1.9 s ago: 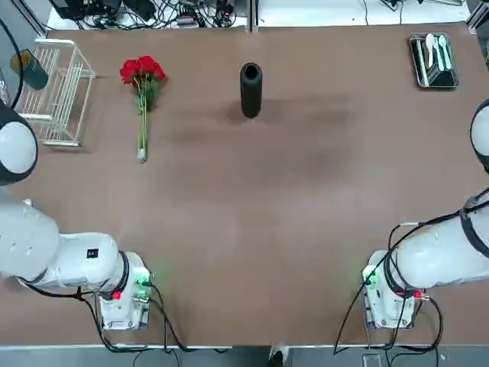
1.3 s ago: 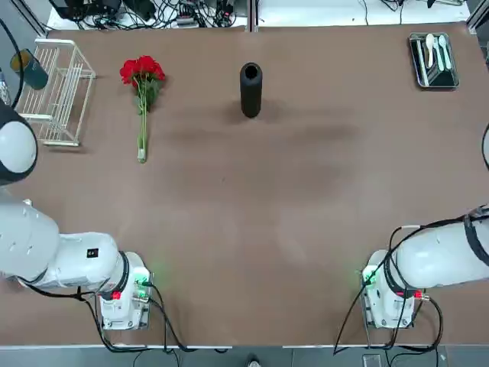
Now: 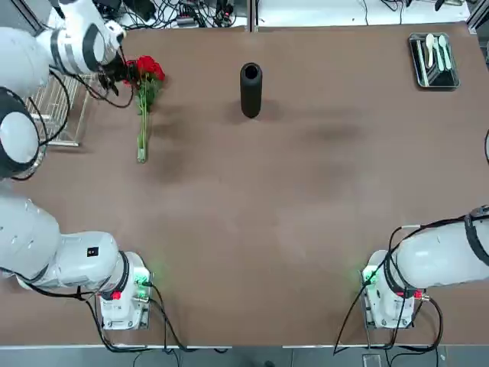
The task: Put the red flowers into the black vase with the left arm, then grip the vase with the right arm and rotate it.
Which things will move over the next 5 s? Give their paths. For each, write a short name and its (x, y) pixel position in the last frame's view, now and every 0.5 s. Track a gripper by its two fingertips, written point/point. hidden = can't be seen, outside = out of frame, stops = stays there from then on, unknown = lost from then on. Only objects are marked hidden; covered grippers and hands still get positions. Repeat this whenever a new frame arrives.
red rose bouquet: (143, 90) (143, 90) (143, 90) (142, 90) (140, 91) (137, 86) (125, 54) (120, 31) (130, 19) (154, 15) (184, 18)
left gripper: (138, 89)/(117, 95) (147, 107)/(125, 115) (150, 114)/(131, 121) (149, 116)/(134, 122) (146, 117)/(138, 120) (143, 112)/(139, 114) (132, 82)/(128, 83) (125, 42)/(121, 44) outside outside outside

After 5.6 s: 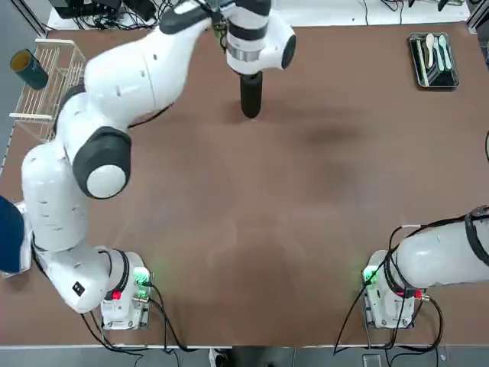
red rose bouquet: (220, 21) (235, 10) (241, 8) (240, 10) (236, 13) (234, 17) (236, 21) (237, 24) (238, 28) (239, 32) (240, 35)
left gripper: (222, 23)/(218, 26) (241, 18)/(236, 20) (247, 24)/(241, 26) (248, 29)/(241, 31) (248, 35)/(242, 36) (249, 40)/(242, 42) (250, 47)/(243, 49) (250, 54)/(244, 57) (251, 59)/(244, 61) (251, 63)/(244, 65) (251, 67)/(244, 70)

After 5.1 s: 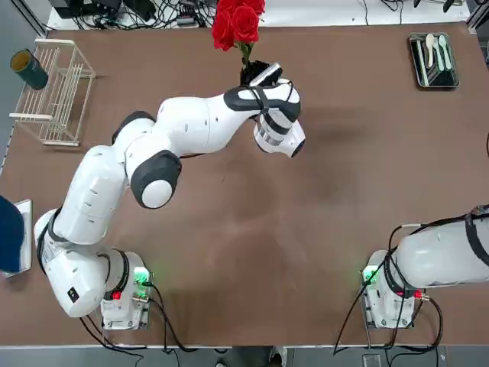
red rose bouquet: (240, 36) (241, 38) (243, 41) (243, 44) (235, 57) (234, 60) (234, 59) (234, 59) (236, 55) (242, 50) (245, 49)
left gripper: (251, 67)/(244, 70) (252, 67)/(243, 73) (253, 67)/(243, 75) (255, 66)/(241, 77) (255, 67)/(241, 80) (255, 68)/(241, 80) (255, 69)/(242, 81) (255, 70)/(243, 81) (256, 70)/(244, 81) (259, 70)/(244, 82) (263, 70)/(246, 84)
right gripper: (415, 7)/(445, 12) (415, 7)/(445, 12) (415, 7)/(445, 12) (415, 7)/(445, 12) (411, 8)/(441, 12) (410, 8)/(439, 13) (408, 9)/(438, 13) stops

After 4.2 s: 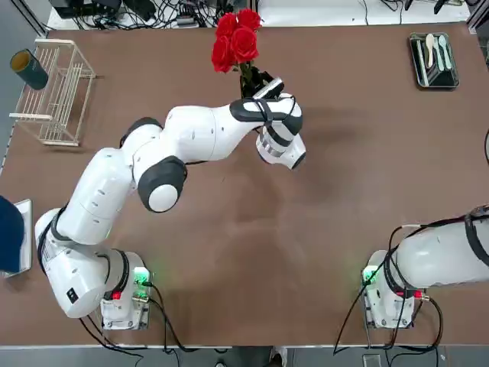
left gripper: (257, 70)/(244, 82) (261, 70)/(244, 83) (265, 70)/(248, 85) (267, 69)/(251, 85) (261, 58)/(248, 78) (242, 43)/(230, 60) outside outside outside (131, 19)/(103, 21) (135, 28)/(108, 30)
right gripper: (406, 10)/(436, 14) (406, 10)/(436, 14) (405, 10)/(435, 14) (404, 11)/(434, 14) (402, 12)/(432, 15) (395, 14)/(425, 17) (379, 16)/(408, 18) (328, 35)/(352, 42) (289, 49)/(310, 60) (270, 62)/(290, 75) (261, 69)/(281, 84)

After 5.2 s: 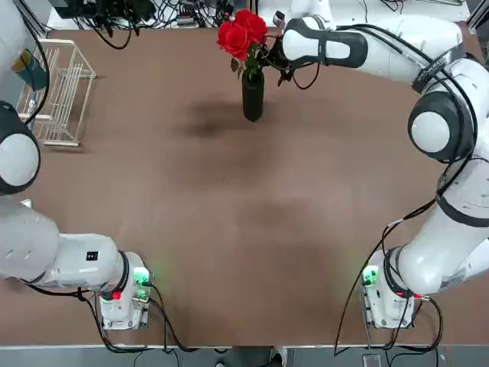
red rose bouquet: (244, 49) (244, 49) (247, 49) (248, 49) (251, 49) (254, 49) (257, 49) (261, 59) (266, 76) stops
black cylindrical vase: (253, 94) (253, 94) (254, 94) (254, 94) (252, 94) (253, 92) (264, 91) (267, 88) (266, 93) stops
left gripper: (138, 34)/(111, 36) (129, 25)/(102, 28) (126, 22)/(101, 26) (124, 17)/(98, 21) (125, 16)/(99, 21) (124, 14)/(99, 18) outside outside outside outside outside
right gripper: (258, 70)/(278, 86) (253, 72)/(274, 90) (252, 73)/(269, 91) (252, 73)/(266, 91) (251, 73)/(265, 90) (252, 72)/(266, 87) (258, 70)/(274, 80) (258, 69)/(277, 75) (256, 75)/(277, 78) (257, 76)/(279, 79) (258, 77)/(281, 79)

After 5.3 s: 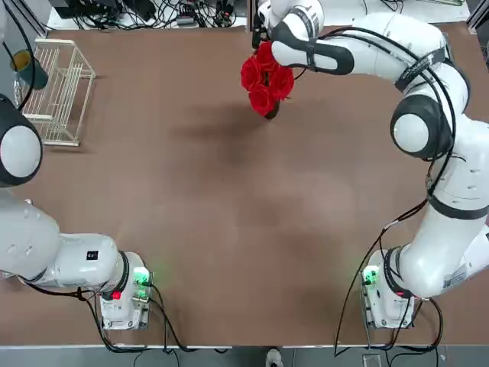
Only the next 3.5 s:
red rose bouquet: (267, 80) (268, 76) (270, 71) (270, 68) (270, 62) stops
right gripper: (259, 77)/(282, 80) (257, 71)/(285, 74) (259, 62)/(288, 67) (261, 54)/(290, 60) (269, 37)/(292, 47) (307, 24)/(308, 37) outside (417, 8)/(447, 13)

